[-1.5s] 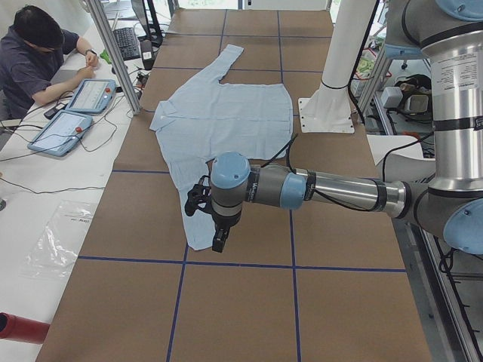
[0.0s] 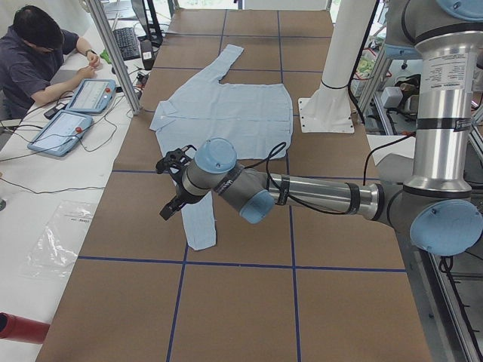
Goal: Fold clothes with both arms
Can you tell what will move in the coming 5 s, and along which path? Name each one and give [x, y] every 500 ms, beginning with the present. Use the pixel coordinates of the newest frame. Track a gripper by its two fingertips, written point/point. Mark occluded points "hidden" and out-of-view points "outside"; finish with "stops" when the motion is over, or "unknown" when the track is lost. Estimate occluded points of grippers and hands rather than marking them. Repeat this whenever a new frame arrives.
robot's right gripper: [234, 5]/outside [227, 24]/[228, 19] [230, 45]/[233, 40] [232, 50]/[235, 46] [233, 50]/[234, 47] [233, 48]/[233, 48] [227, 46]/[227, 46] [203, 54]/[203, 54] [194, 80]/[194, 80] [203, 107]/[203, 107] [210, 118]/[210, 118]

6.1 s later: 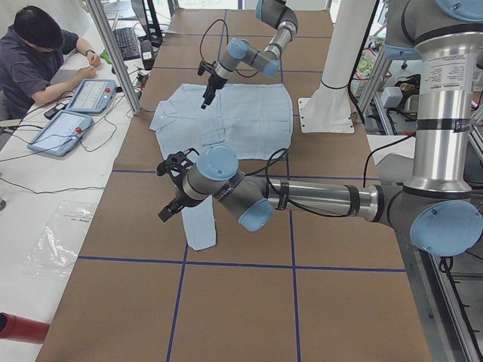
robot's left gripper: [166, 216]/[187, 199] [171, 221]/[191, 203] [186, 238]/[199, 216] [197, 243]/[205, 225] [205, 241]/[214, 224] [207, 245]/[217, 226] [206, 245]/[212, 231] [209, 243]/[213, 236] [213, 244]/[216, 236] [214, 242]/[216, 237] [212, 226]/[212, 226]
robot's right gripper: [201, 108]/[202, 98] [188, 65]/[189, 57] [198, 34]/[197, 27] [203, 27]/[201, 20] stops

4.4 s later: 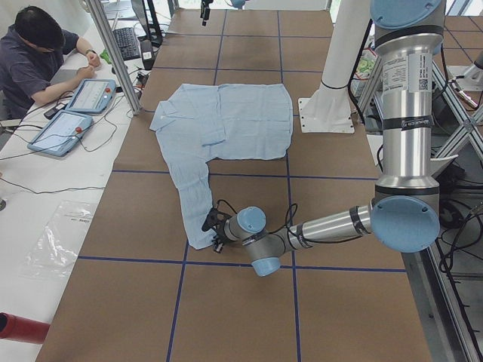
light blue long-sleeved shirt: [218, 134] [218, 132] [219, 129] [220, 126] [221, 124] stops
robot's left gripper: [214, 243]/[216, 237] [213, 230]/[213, 230] [203, 187]/[203, 186] [195, 132]/[195, 132] [205, 93]/[205, 92] [221, 88]/[221, 88] [233, 92]/[234, 87] [229, 97]/[236, 83] [223, 107]/[232, 93] [230, 128]/[239, 113] [256, 147]/[260, 131]
robot's right gripper: [203, 27]/[201, 20] [203, 27]/[201, 20] [203, 27]/[202, 20] [203, 28]/[202, 21] [204, 28]/[202, 21] [205, 28]/[203, 21] [205, 28]/[203, 21] [208, 33]/[207, 26] [220, 51]/[221, 45] [244, 61]/[246, 55] [260, 64]/[261, 58]

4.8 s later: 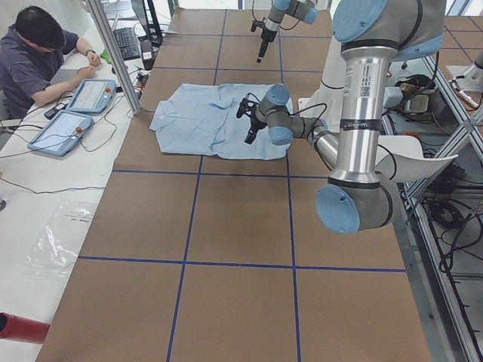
robot's left gripper: [246, 142]/[252, 126] [272, 154]/[273, 139] [276, 157]/[276, 148] [277, 157]/[277, 152] [279, 157]/[279, 153] [280, 158]/[280, 153] [280, 159]/[280, 153] [280, 160]/[280, 154] [280, 156]/[280, 155] [280, 152]/[280, 152] [279, 149]/[279, 149]
robot's right gripper: [257, 64]/[259, 57] [260, 65]/[262, 58] [261, 65]/[262, 58] [261, 66]/[262, 59] [261, 66]/[262, 59] [261, 66]/[262, 59] [261, 67]/[262, 59] [261, 67]/[262, 60] [261, 67]/[262, 60] [265, 70]/[267, 63] [272, 77]/[273, 70]

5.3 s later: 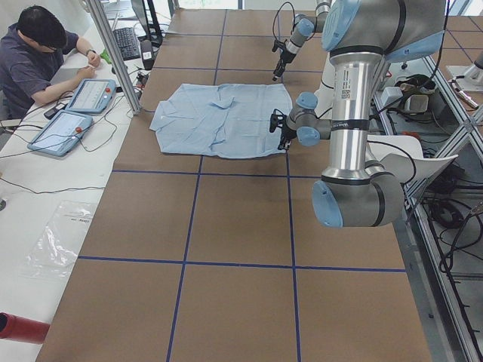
light blue long-sleeved shirt: [223, 121] [223, 121] [223, 121] [223, 121] [223, 121] [224, 119] [231, 113] [239, 109] [237, 112] [234, 114] [230, 115]
robot's left gripper: [279, 149]/[279, 149] [277, 148]/[277, 148] [277, 147]/[277, 147] [277, 146]/[277, 146] [278, 146]/[278, 146] [278, 144]/[278, 144] [288, 121]/[288, 121] [305, 92]/[305, 92] [281, 98]/[281, 98] [249, 104]/[249, 104] [225, 117]/[225, 117]
robot's right gripper: [273, 81]/[274, 76] [278, 85]/[278, 80] [281, 87]/[281, 82] [282, 88]/[282, 85] [281, 89]/[281, 87] [280, 86]/[280, 86] [284, 64]/[284, 64] [293, 43]/[293, 43] [279, 43]/[279, 43] [252, 49]/[252, 49] [227, 64]/[227, 64]

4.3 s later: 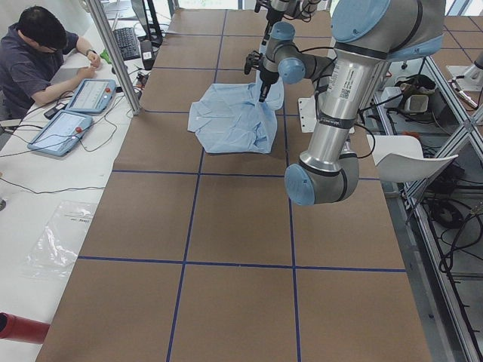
light blue long-sleeved shirt: [236, 114] [232, 114] [228, 115] [225, 116] [225, 117] [225, 118] [225, 118] [225, 118] [225, 118] [224, 122] [223, 129]
robot's left gripper: [262, 101]/[262, 101] [235, 110]/[235, 110] [212, 127]/[212, 127] [200, 135]/[200, 135] [197, 144]/[197, 143] [196, 144]/[201, 136] [217, 151]/[224, 137] [245, 152]/[250, 137] [251, 151]/[254, 140] [252, 147]/[253, 143] [247, 154]/[247, 154]
robot's right gripper: [263, 46]/[263, 46] [238, 57]/[238, 57] [217, 69]/[217, 69] [208, 70]/[208, 70] [212, 77]/[212, 76] [212, 81]/[214, 74] [213, 79]/[216, 70] stops

